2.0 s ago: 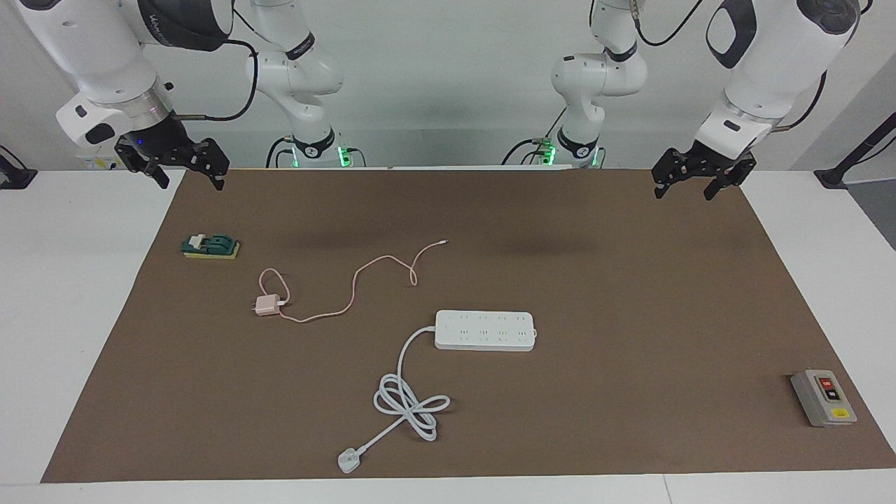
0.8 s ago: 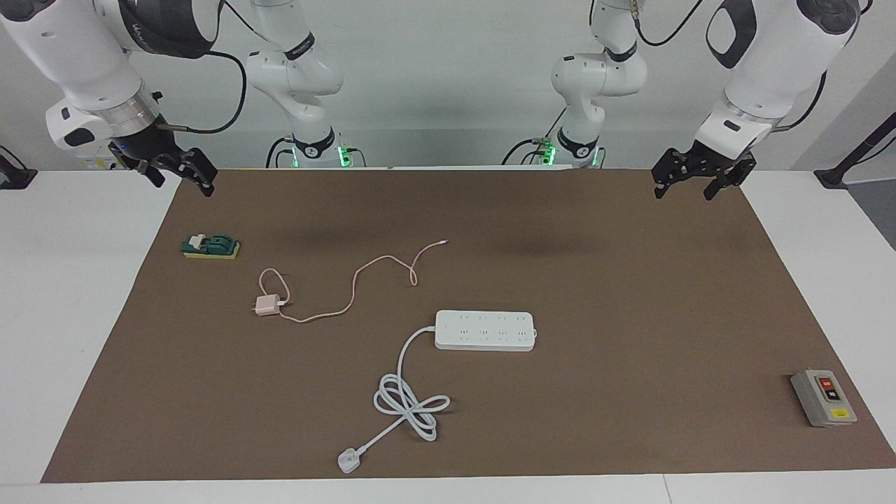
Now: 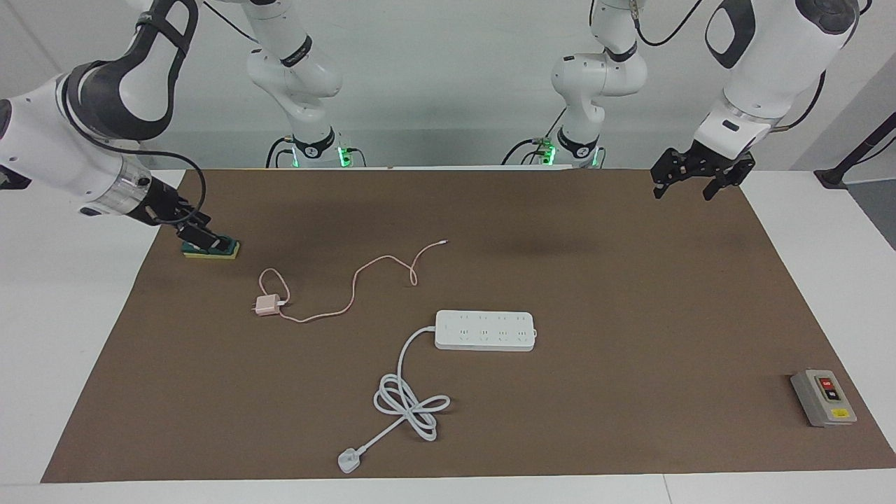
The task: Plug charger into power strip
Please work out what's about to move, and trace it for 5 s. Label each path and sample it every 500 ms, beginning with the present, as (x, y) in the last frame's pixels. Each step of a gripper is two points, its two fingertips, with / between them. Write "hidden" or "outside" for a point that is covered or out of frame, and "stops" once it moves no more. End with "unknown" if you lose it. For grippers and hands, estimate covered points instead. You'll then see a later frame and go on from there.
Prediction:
pink charger with cable: (267, 304) (267, 304) (267, 304) (267, 304) (267, 304) (267, 304) (267, 308) (266, 312) (273, 308) (306, 299) (365, 285)
robot's left gripper: (661, 194)/(706, 195) (669, 195)/(714, 195) (659, 200)/(703, 203) (602, 204)/(632, 218) (552, 202)/(566, 226) (499, 212)/(505, 238) (491, 227)/(488, 253) (485, 227)/(477, 253) (471, 230)/(464, 254) (458, 236)/(455, 259) (461, 241)/(458, 263)
robot's right gripper: (208, 223)/(226, 246) (230, 251)/(235, 282) (250, 273)/(250, 305) (258, 283)/(258, 317) (265, 293)/(263, 326) (268, 293)/(267, 327) (274, 300)/(273, 325) (275, 307)/(273, 324) (280, 304)/(279, 322) (316, 293)/(315, 312) (374, 279)/(373, 299)

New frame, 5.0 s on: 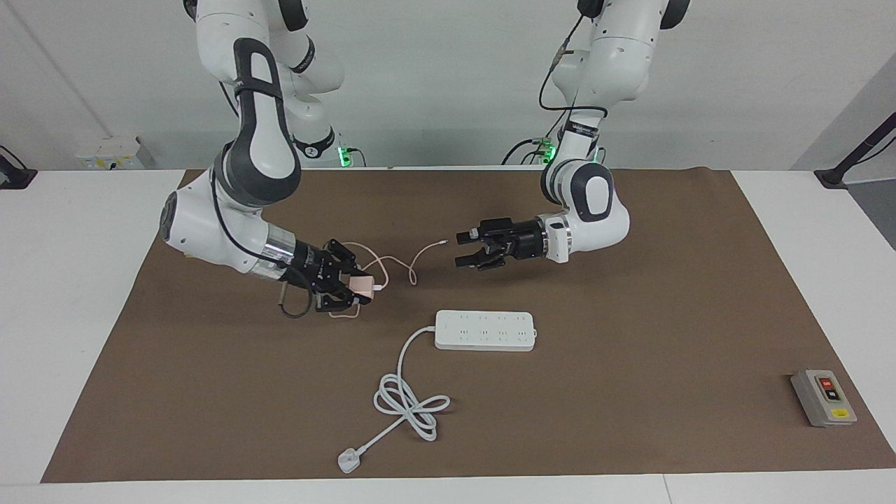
pink charger with cable: (361, 286) (409, 274) (433, 267) (448, 263) (452, 263) (452, 263) (452, 263) (452, 263) (451, 263) (462, 275) (474, 288)
robot's left gripper: (460, 240)/(458, 263) (455, 242)/(455, 266) (455, 245)/(455, 271) (453, 248)/(453, 275) (456, 249)/(455, 276) (458, 251)/(457, 278) (451, 258)/(450, 274) (450, 264)/(449, 272) (448, 262)/(448, 270) (457, 271)/(457, 279) (471, 289)/(473, 296)
robot's right gripper: (370, 280)/(368, 300) (423, 268)/(423, 288) (434, 264)/(434, 284) (456, 258)/(458, 277) (455, 259)/(456, 278) (455, 259)/(456, 278) (455, 259)/(456, 277) (455, 258)/(456, 276) (447, 251)/(447, 287) (414, 255)/(407, 295) (354, 249)/(339, 287)

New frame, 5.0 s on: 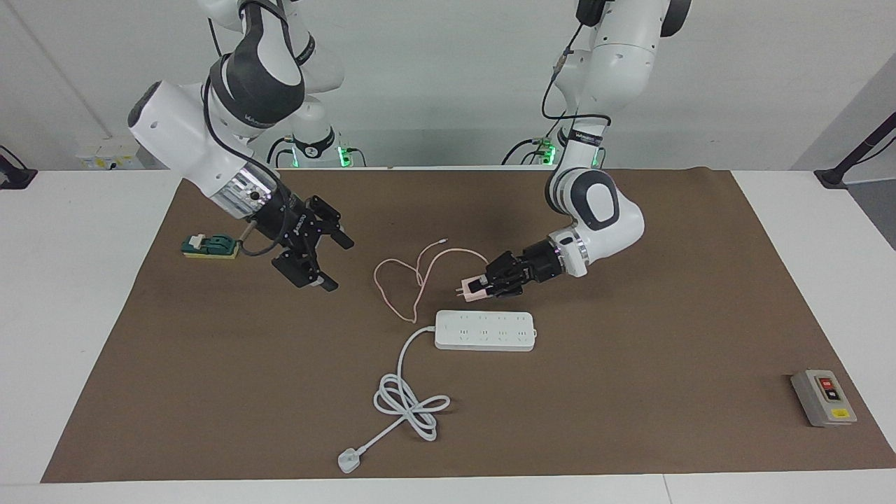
pink charger with cable: (475, 288) (507, 270) (578, 246) (624, 230) (647, 228) (653, 229) (638, 236) (610, 241) (569, 269) (552, 319) (525, 319)
robot's left gripper: (473, 290)/(475, 296) (503, 271)/(508, 278) (574, 246)/(583, 251) (618, 232)/(629, 234) (644, 232)/(657, 232) (656, 232)/(669, 231) (645, 243)/(654, 237) (615, 248)/(617, 238) (568, 276)/(567, 264) (564, 337)/(561, 323) (526, 325)/(524, 312)
robot's right gripper: (351, 248)/(336, 286) (302, 236)/(303, 266) (248, 231)/(278, 246) (204, 209)/(251, 210) (186, 179)/(237, 180) stops

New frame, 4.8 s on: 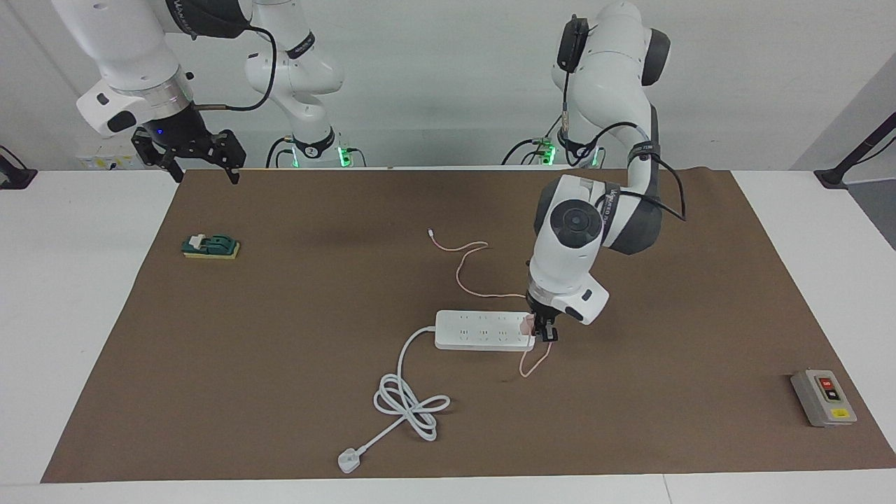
pink charger with cable: (529, 325) (517, 308) stops
robot's left gripper: (537, 333)/(534, 320) (523, 314)/(521, 302) stops

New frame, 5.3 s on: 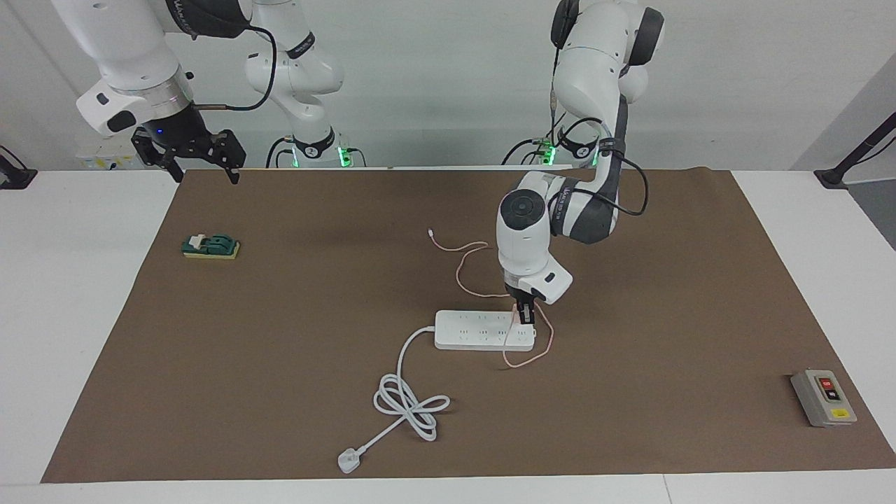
robot's left gripper: (525, 321)/(523, 309) (525, 321)/(523, 310) (528, 324)/(526, 288) (582, 283)/(583, 247) (662, 227)/(686, 201) (700, 182)/(739, 169) (680, 181)/(723, 175) (672, 179)/(715, 178) stops

